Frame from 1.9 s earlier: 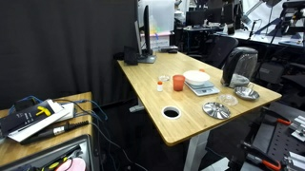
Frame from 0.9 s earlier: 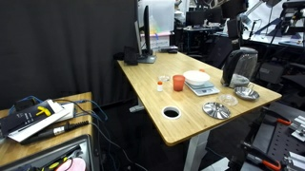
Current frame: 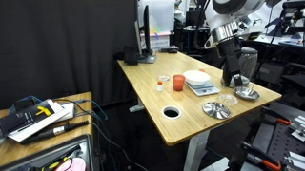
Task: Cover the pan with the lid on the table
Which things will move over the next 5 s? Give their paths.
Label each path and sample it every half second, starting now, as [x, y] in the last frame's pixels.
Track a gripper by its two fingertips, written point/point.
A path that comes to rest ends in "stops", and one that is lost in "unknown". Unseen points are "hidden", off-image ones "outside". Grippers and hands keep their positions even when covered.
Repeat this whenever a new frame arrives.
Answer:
gripper: [237, 82]/[239, 85] [237, 83]/[239, 86] [233, 87]/[235, 88] [231, 88]/[234, 88] [228, 88]/[231, 88] [219, 90]/[217, 92] [220, 93]/[216, 99] [222, 100]/[216, 107] [220, 102]/[213, 109] [220, 103]/[214, 110] [221, 105]/[215, 112]

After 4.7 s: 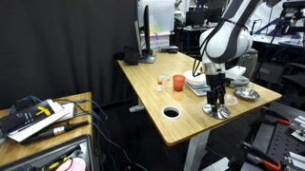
shiny metal lid: [216, 110] [216, 110] [216, 111] [215, 111] [214, 111] [217, 106] [222, 100] [228, 93] [234, 88] [236, 88] [239, 88]
gripper: [221, 104]/[215, 111] [221, 106]/[216, 112] [220, 109]/[218, 112] [218, 110]/[218, 110] [218, 110]/[218, 110] [219, 105]/[219, 105] [225, 99]/[225, 99] [232, 90]/[231, 90] [238, 87]/[238, 87] [238, 87]/[238, 88] [244, 86]/[243, 86]

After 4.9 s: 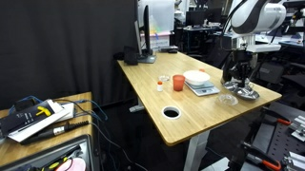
shiny metal lid: [238, 87] [241, 88] [244, 89] [247, 90] [251, 92] [252, 92] [248, 91] stops
gripper: [242, 87]/[241, 87] [249, 87]/[249, 87] [249, 89]/[248, 89] [249, 89]/[249, 89] [256, 93]/[255, 93] [255, 92]/[255, 92] [250, 90]/[249, 90] [248, 90]/[247, 90] [249, 91]/[248, 91] [253, 91]/[244, 90] [264, 89]/[246, 89]

